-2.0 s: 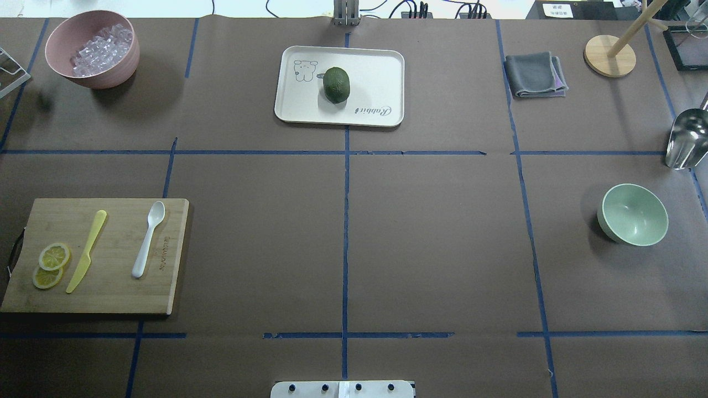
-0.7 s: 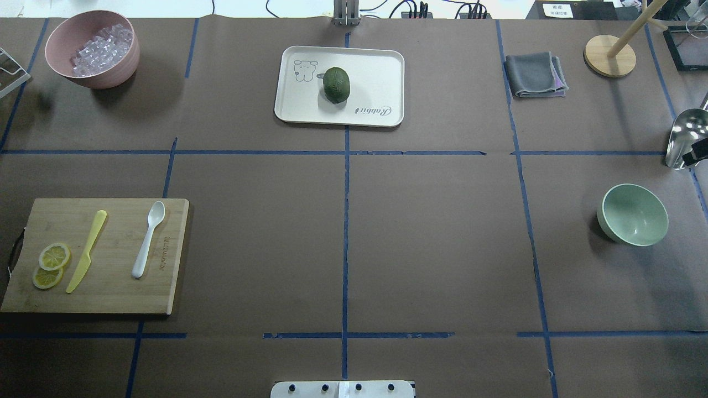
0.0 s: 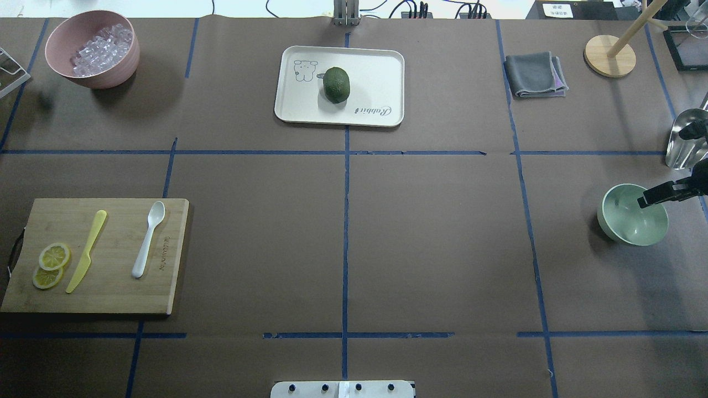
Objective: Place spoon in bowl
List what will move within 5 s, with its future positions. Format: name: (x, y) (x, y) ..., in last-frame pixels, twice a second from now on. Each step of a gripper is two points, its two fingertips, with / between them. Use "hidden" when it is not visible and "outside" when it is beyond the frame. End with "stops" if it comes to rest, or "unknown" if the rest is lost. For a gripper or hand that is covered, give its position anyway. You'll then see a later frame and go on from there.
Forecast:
green bowl: (633, 214) (632, 214) (603, 202) (518, 173) (391, 184) (353, 204) (340, 211) stops
robot's right gripper: (641, 203)/(676, 196) (651, 212)/(661, 210) (641, 199)/(642, 199) (542, 170)/(543, 170) (419, 191)/(421, 191) (372, 214)/(374, 214) (359, 217)/(375, 220) (370, 176)/(412, 186) (486, 150)/(532, 147) (664, 146)/(707, 130) outside

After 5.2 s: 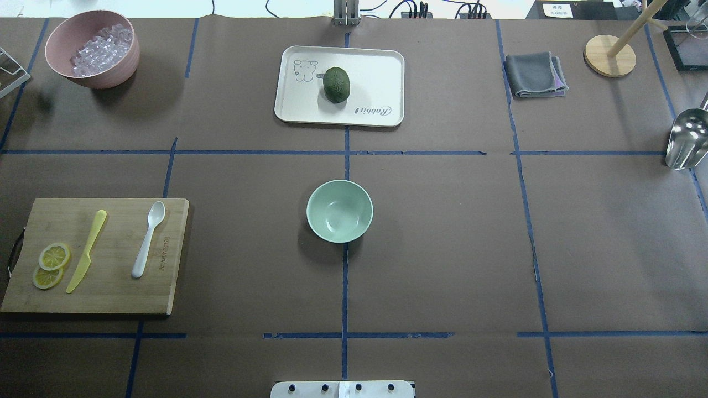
white plastic spoon: (148, 238) (148, 238) (148, 238) (148, 238) (148, 238) (148, 238) (162, 233) (182, 227) (210, 221) (288, 220) (332, 221)
robot's left gripper: outside (64, 169)/(103, 177) (124, 211)/(164, 216) (129, 222)/(169, 228) (130, 231)/(167, 237) (138, 235)/(164, 240) (148, 238)/(156, 239) (154, 235)/(160, 236) (213, 221)/(219, 223) (302, 223)/(308, 224) (334, 218)/(342, 220)

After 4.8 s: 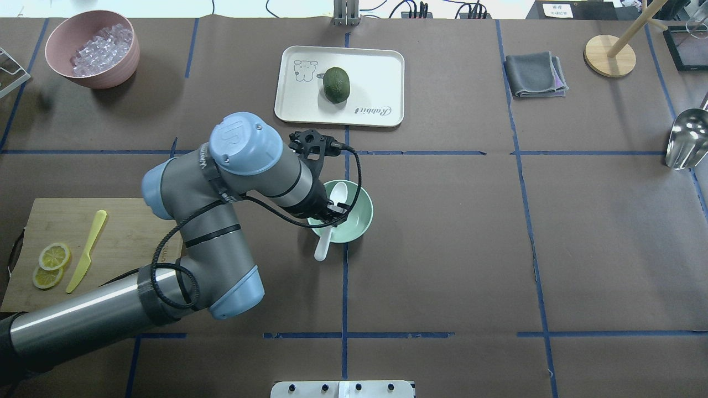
robot's left gripper: (329, 220)/(335, 221) (328, 217)/(348, 221) (295, 204)/(334, 213) (224, 180)/(261, 192) (104, 153)/(141, 165) outside outside outside outside stops

